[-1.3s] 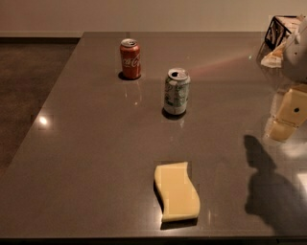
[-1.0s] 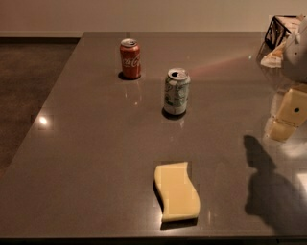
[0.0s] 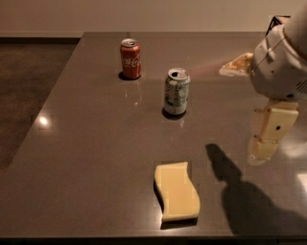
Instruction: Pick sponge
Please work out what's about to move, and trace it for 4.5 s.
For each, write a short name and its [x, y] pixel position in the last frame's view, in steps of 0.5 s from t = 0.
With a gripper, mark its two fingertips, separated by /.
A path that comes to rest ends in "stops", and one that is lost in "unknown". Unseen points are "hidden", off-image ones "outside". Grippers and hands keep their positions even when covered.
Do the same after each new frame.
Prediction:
yellow sponge: [177, 192] [177, 192] [177, 192] [177, 192] [176, 191] [174, 189] [172, 184] [170, 164] [176, 143] [184, 127]
robot gripper: [220, 72]/[254, 163] [190, 93]/[239, 184] [170, 115]/[230, 203] [156, 136]/[224, 219] [150, 149]/[213, 222] [147, 159]/[199, 219] [149, 165]/[188, 209] [163, 156]/[174, 179] [178, 142]/[180, 151] [189, 124]/[193, 133]

